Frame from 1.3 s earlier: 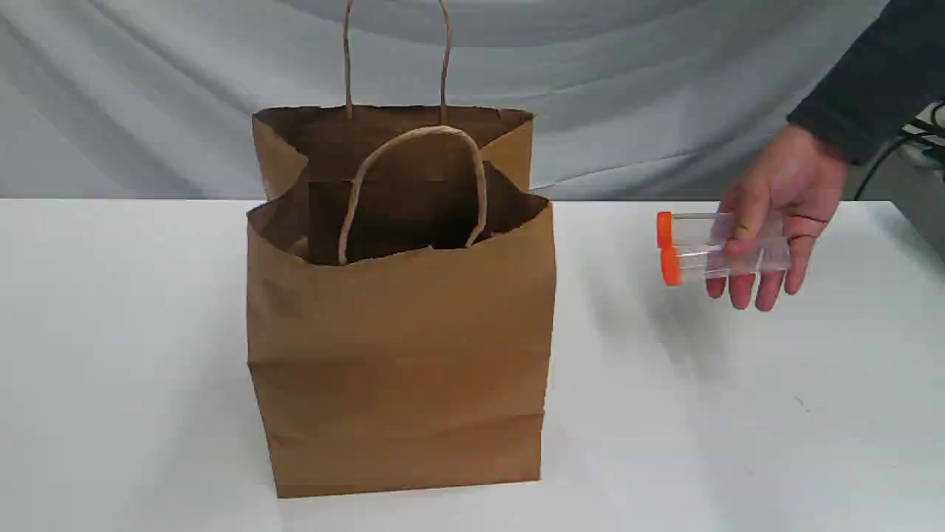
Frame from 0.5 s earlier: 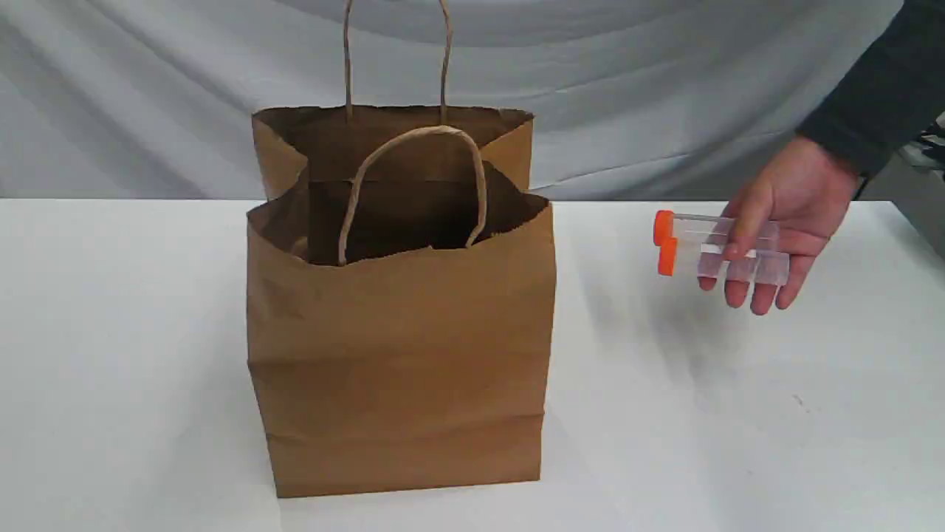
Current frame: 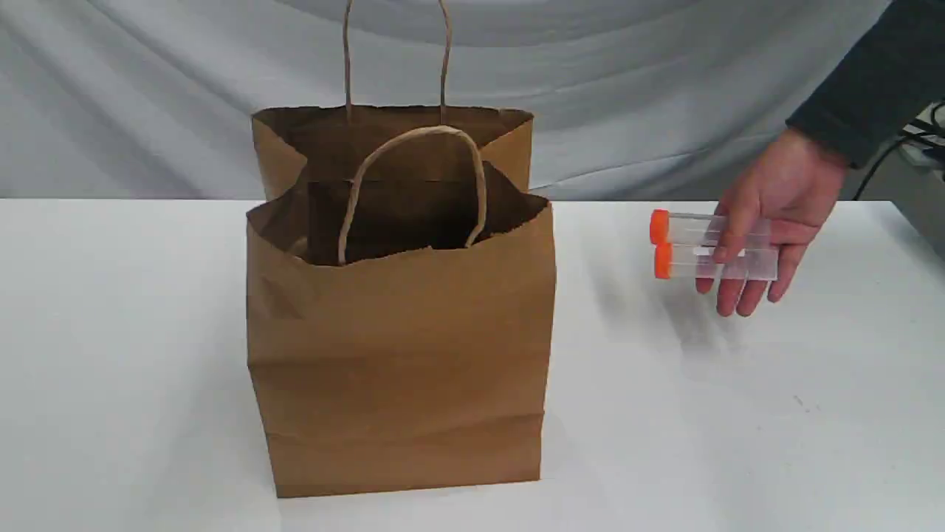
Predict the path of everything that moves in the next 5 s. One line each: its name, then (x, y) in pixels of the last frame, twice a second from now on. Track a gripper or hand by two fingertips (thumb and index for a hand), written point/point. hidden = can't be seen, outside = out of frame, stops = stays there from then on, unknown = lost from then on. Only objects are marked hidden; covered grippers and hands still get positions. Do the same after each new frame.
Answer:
clear tube with orange cap: (712, 229) (710, 228) (708, 227) (706, 226) (710, 235) (708, 241) (700, 247) (676, 231) (665, 219) (657, 203) (656, 189)
clear tube with orange cap: (716, 262) (714, 261) (712, 260) (710, 259) (716, 266) (715, 272) (709, 281) (681, 265) (670, 252) (661, 235) (660, 220)
human hand: (722, 257)/(703, 288) (720, 259)/(699, 285) (717, 260)/(695, 282) (715, 262)/(691, 279) (723, 269)/(700, 287) (721, 274)/(699, 294) (715, 282)/(690, 304) (687, 265)/(667, 288) (675, 253)/(655, 275) (666, 236)/(645, 257) (664, 220)/(644, 242)
robot's left gripper: outside outside (170, 221)/(202, 250) (282, 124)/(337, 191) (357, 150)/(416, 213) (391, 177)/(394, 179) (393, 163)/(393, 163) (393, 164)/(393, 164) (398, 171)/(398, 171) stops
robot's right gripper: outside outside outside outside outside outside outside outside outside (565, 86)/(604, 84) (498, 83)/(543, 69)

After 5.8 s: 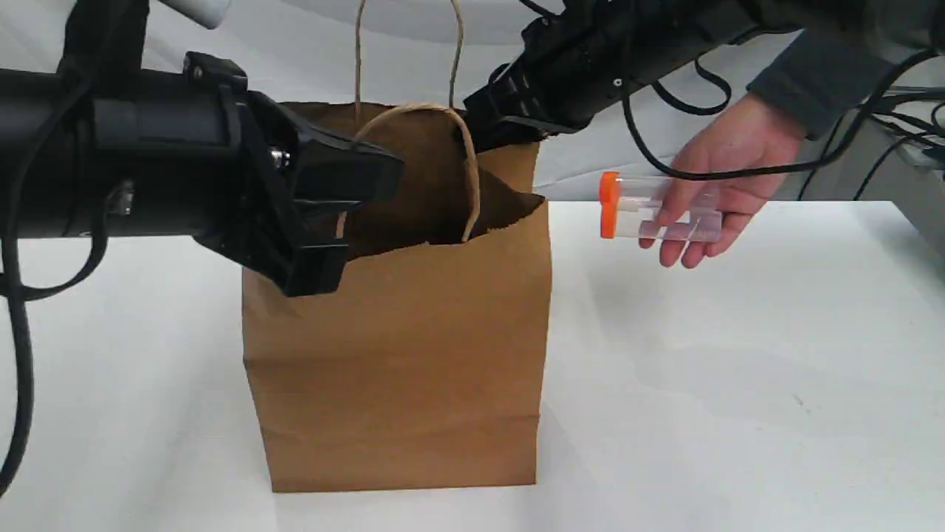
brown paper bag: (397, 296) (384, 289) (357, 289) (344, 290) (348, 297) (400, 293) (430, 314) (419, 356) (411, 348) (404, 340) (399, 335)
clear tube with orange cap: (660, 192) (642, 148) (602, 76) hidden hidden hidden hidden hidden hidden hidden hidden
clear tube with orange cap: (661, 223) (641, 178) (595, 107) hidden hidden hidden hidden hidden hidden hidden hidden
robot's left gripper: (402, 176)/(402, 176) (422, 123)/(422, 123) outside outside outside (434, 31)/(434, 31) (448, 98)/(448, 98) (440, 192)/(440, 192) (424, 178)/(463, 205) (373, 136)/(433, 171) (267, 196)/(327, 248)
robot's right gripper: (459, 145)/(464, 143) (481, 135)/(481, 135) (517, 146)/(517, 147) (500, 175)/(500, 175) (502, 178)/(502, 178) (508, 142)/(508, 142) (513, 136)/(513, 136) (482, 179)/(483, 179) (484, 180)/(484, 180) stops

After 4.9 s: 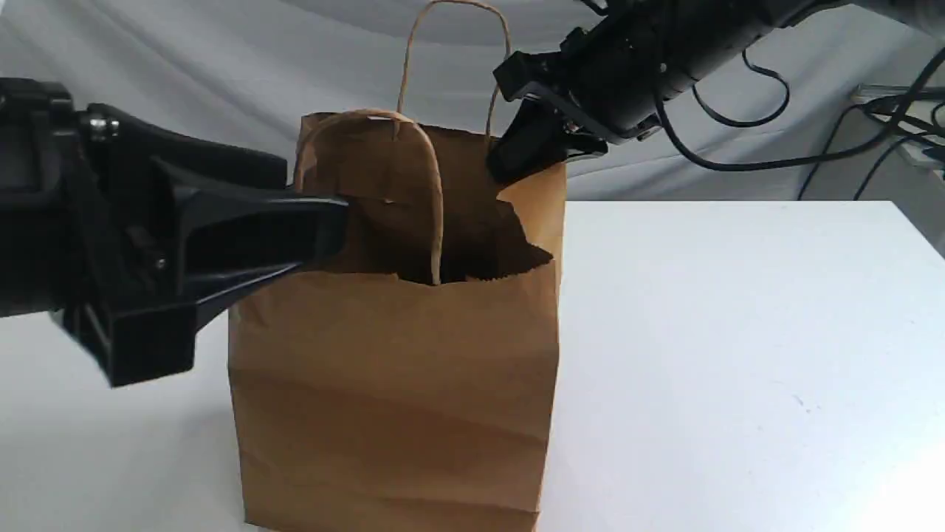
robot's left gripper: (283, 189)/(343, 240) (116, 193)/(133, 212) outside outside outside outside outside stops
robot's right gripper: (490, 177)/(490, 177) (465, 174)/(514, 181) (479, 133)/(532, 137) outside outside (941, 161)/(941, 161) (938, 196)/(938, 196) outside outside outside outside

